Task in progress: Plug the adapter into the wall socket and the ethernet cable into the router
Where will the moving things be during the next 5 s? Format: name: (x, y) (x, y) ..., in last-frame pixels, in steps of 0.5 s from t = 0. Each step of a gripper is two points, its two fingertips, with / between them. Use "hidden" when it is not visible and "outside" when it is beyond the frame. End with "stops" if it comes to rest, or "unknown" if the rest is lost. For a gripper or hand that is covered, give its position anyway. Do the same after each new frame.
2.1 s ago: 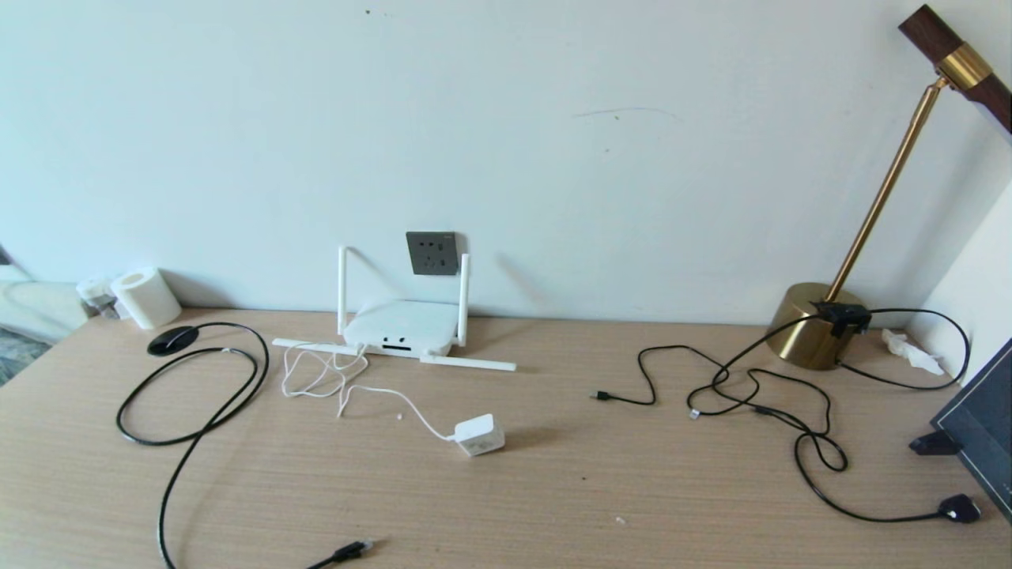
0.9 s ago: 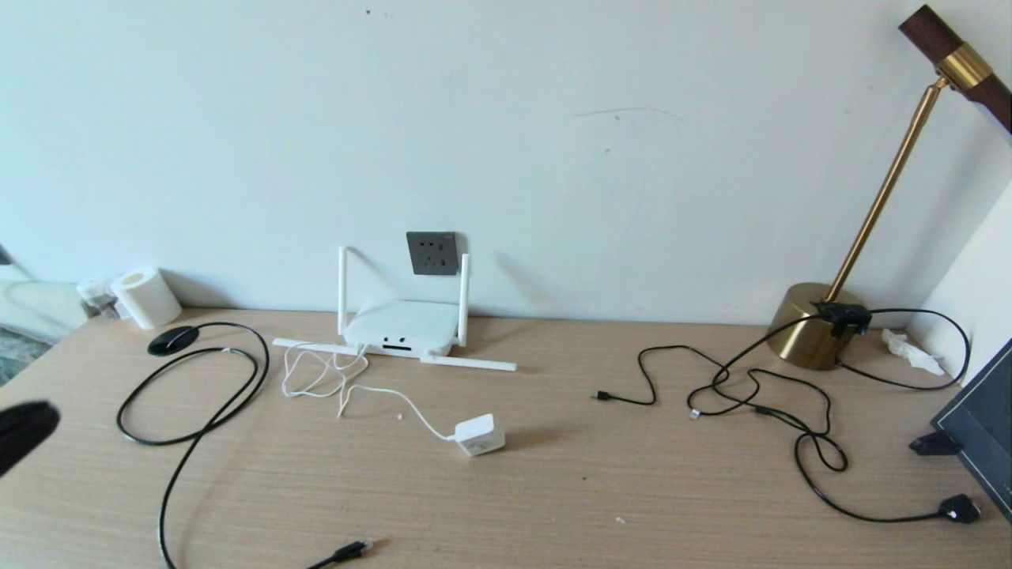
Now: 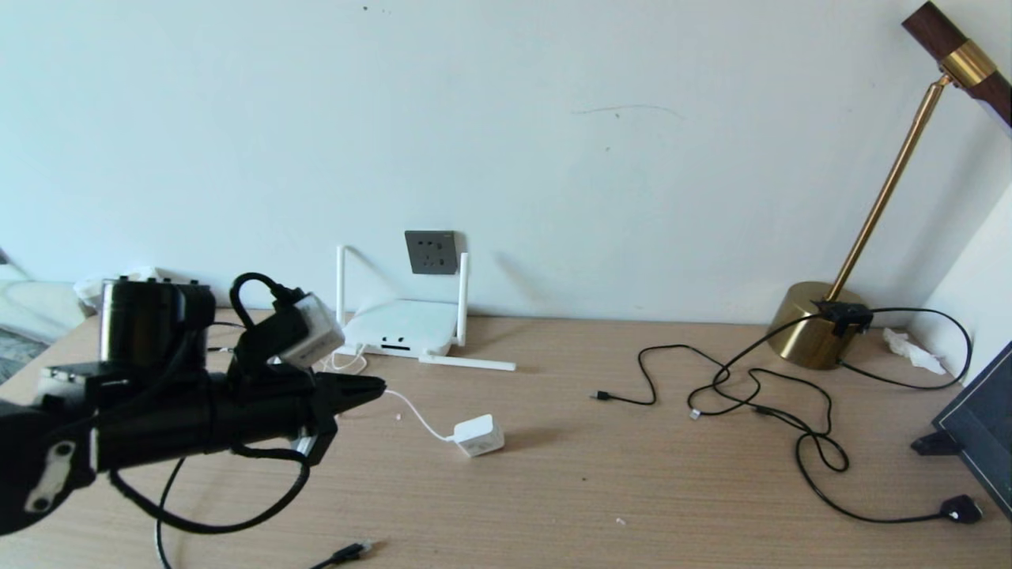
white power adapter: (479, 435) (479, 435) (479, 435) (479, 435) (479, 435) (479, 435) (479, 435) (479, 434) (475, 434) (433, 442) (316, 463)
robot's left gripper: (373, 383)/(374, 385) (421, 398)/(429, 436) (452, 411)/(454, 478) (458, 396)/(455, 466) (464, 386)/(462, 452) (484, 391)/(484, 457) (486, 400)/(486, 465) (488, 411)/(488, 452) (486, 424)/(487, 443) (449, 425)/(449, 445) (325, 450)/(322, 478)

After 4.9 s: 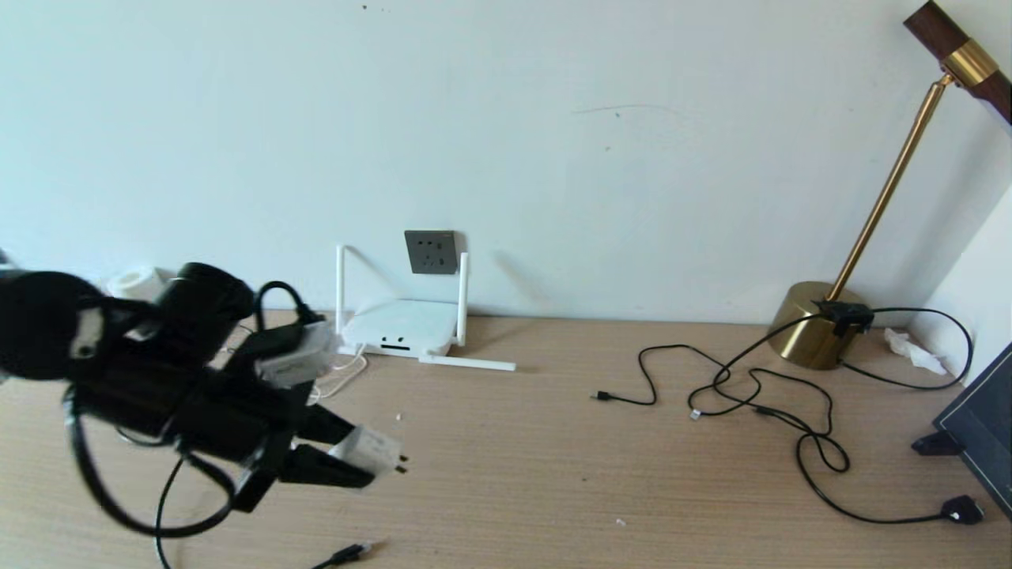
white power adapter: (367, 454) (185, 491) (163, 555) (148, 536) (185, 465) (248, 360) (312, 313) (372, 274) (408, 268) stops
robot's left gripper: (371, 442)/(368, 468) (181, 474)/(187, 488) (158, 544)/(166, 542) (138, 524)/(152, 532) (148, 446)/(170, 454) (261, 352)/(282, 358) (334, 264)/(352, 267) (376, 273)/(392, 276) (404, 265)/(420, 267) (413, 266)/(430, 268) (412, 262)/(429, 265)

